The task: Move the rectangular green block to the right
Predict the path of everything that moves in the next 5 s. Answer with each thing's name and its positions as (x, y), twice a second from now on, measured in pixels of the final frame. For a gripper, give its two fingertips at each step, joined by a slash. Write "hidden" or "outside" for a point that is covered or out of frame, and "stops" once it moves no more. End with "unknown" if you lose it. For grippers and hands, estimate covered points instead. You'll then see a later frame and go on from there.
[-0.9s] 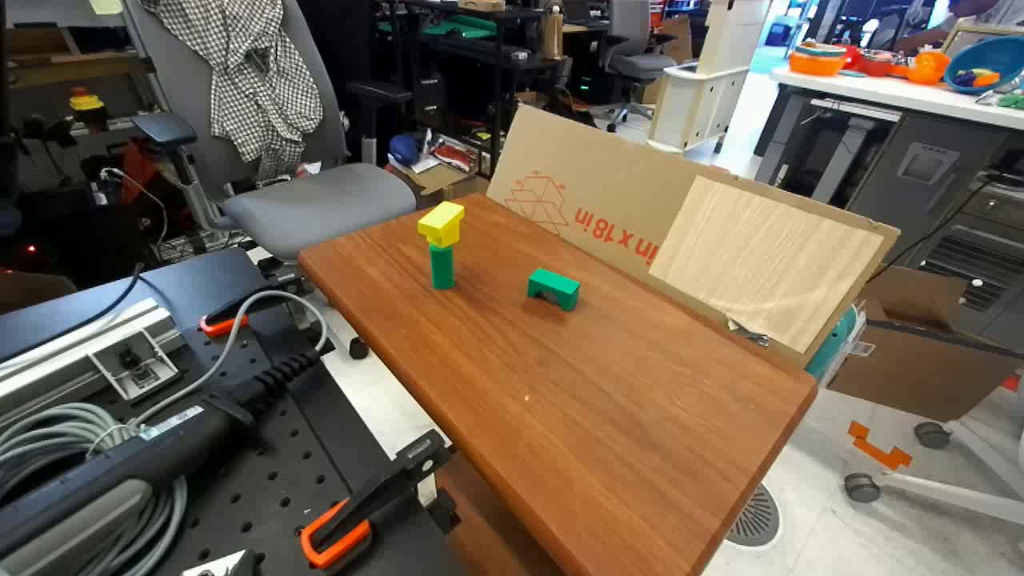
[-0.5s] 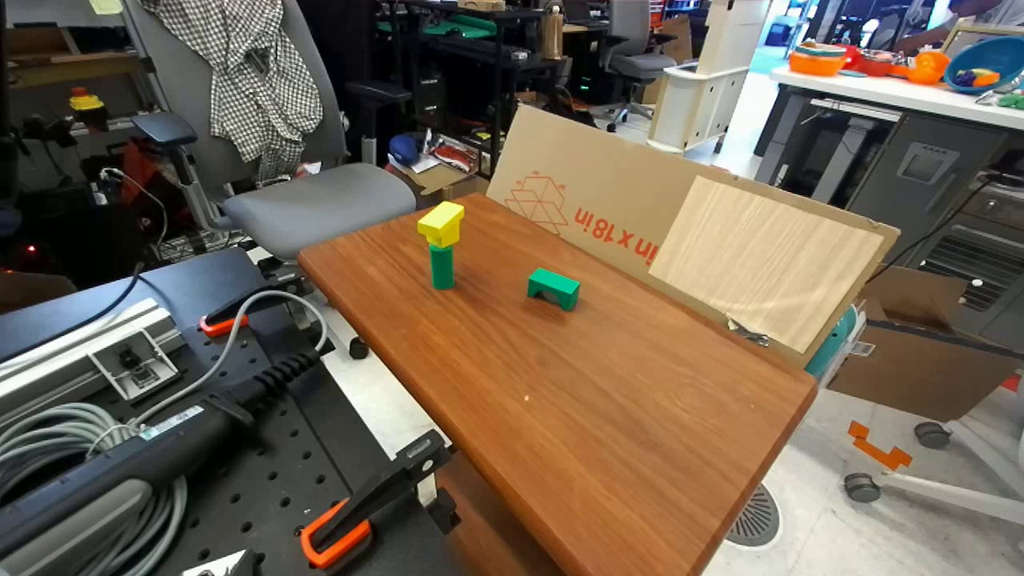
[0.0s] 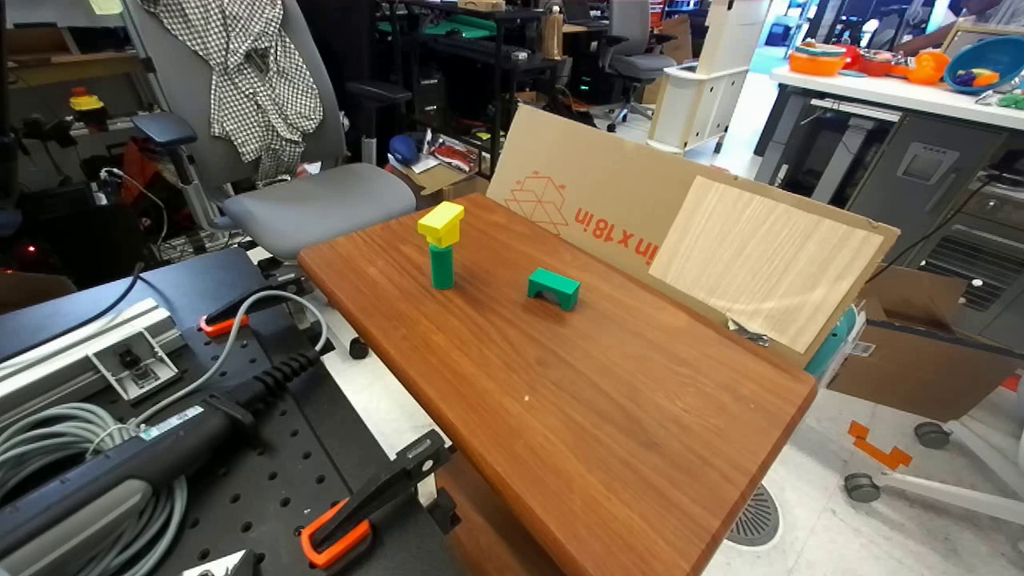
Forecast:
gripper: outside outside outside (738, 152)/(642, 151) (651, 227)/(585, 230) (609, 257)/(563, 268) (593, 263)/(558, 277) (579, 267)/(547, 280) (577, 264)/(545, 277) (585, 264)/(551, 281) (586, 282)/(548, 299)

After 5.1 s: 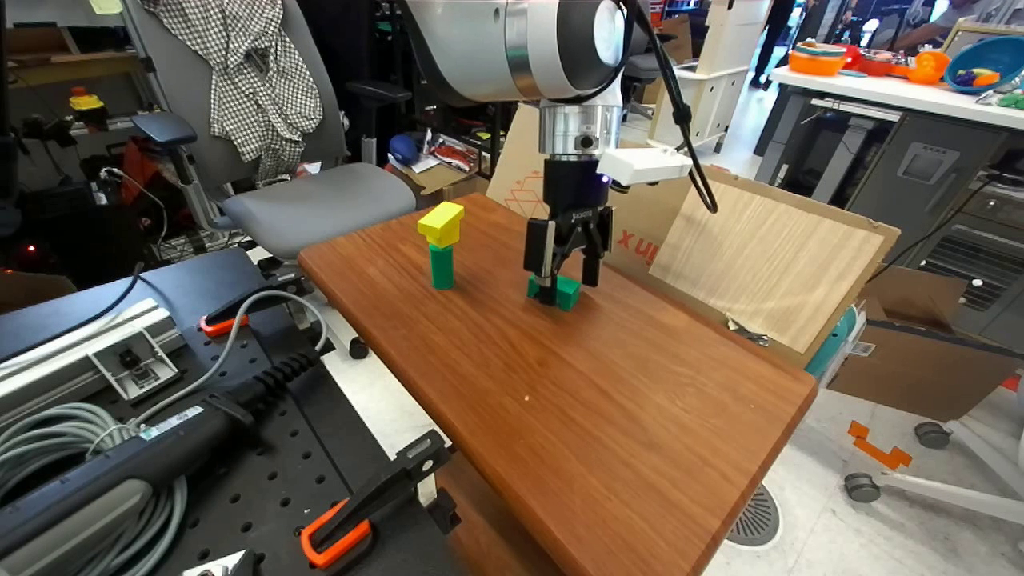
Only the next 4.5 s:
green arch block: (554, 288) (554, 288) (557, 286) (567, 276) (634, 270) (659, 294) (674, 332) (691, 359) (689, 363) (687, 368)
gripper: (588, 286)/(550, 303) (581, 273)/(541, 291) (560, 280)/(534, 291) (564, 276)/(547, 283) (631, 267)/(608, 270) (656, 298)/(628, 297) (681, 337)/(651, 333) (699, 366)/(669, 361) (701, 373)/(667, 366) (718, 317)/(644, 303)

